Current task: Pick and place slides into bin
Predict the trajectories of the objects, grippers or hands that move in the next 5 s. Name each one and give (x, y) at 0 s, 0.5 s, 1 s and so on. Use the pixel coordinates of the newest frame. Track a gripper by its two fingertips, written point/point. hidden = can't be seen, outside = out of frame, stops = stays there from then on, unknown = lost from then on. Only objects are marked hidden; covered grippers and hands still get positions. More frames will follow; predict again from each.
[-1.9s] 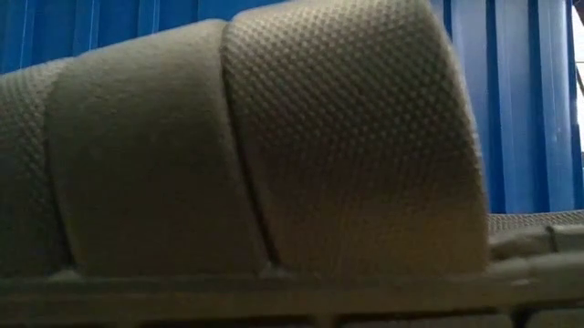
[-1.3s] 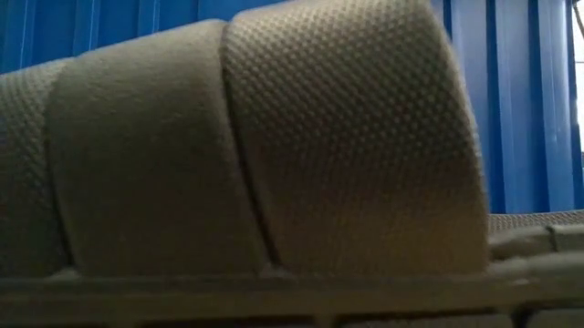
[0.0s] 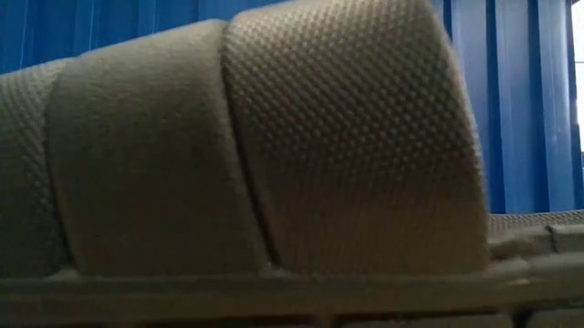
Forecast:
beige slide sandal: (310, 196) (308, 196) (305, 196) (303, 197) (277, 126) (297, 18) hidden hidden hidden hidden hidden
black robot gripper: outside outside outside (173, 118)/(383, 187) (187, 105)/(265, 114) outside outside outside outside outside outside

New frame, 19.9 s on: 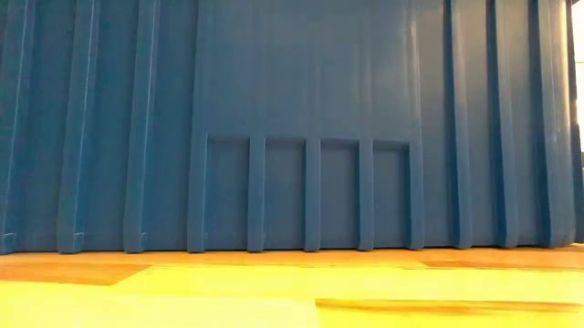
blue plastic bin: (292, 114) (292, 114) (292, 114) (292, 114) (289, 114) (274, 114) (262, 114) (255, 114) stops

